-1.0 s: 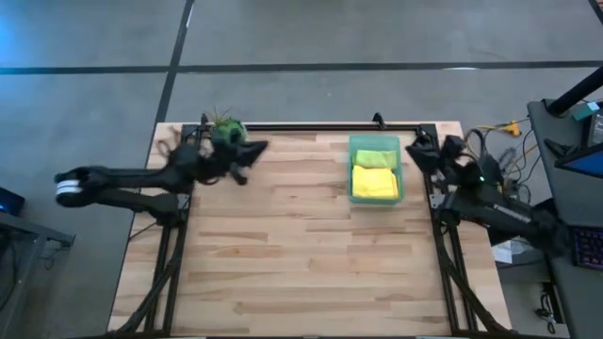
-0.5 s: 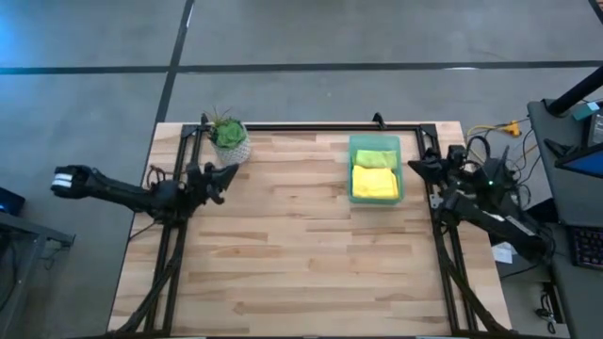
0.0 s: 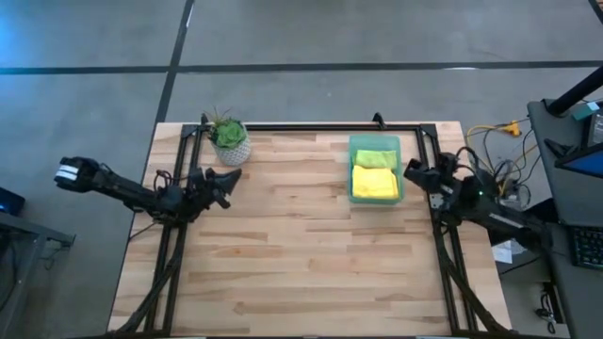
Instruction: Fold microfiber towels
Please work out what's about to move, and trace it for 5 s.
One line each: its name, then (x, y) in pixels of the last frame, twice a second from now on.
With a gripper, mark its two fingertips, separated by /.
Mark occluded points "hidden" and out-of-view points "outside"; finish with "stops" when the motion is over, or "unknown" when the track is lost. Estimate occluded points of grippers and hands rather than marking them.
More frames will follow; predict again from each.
robot's left gripper: (242, 171)/(242, 171) (247, 177)/(247, 177) (253, 187)/(253, 187) (212, 162)/(212, 162) (240, 206)/(240, 206) stops
robot's right gripper: (406, 171)/(406, 171) (391, 200)/(391, 200) (383, 211)/(383, 211) (387, 213)/(387, 213) (388, 212)/(388, 212) (381, 195)/(381, 195) (378, 207)/(378, 207) stops

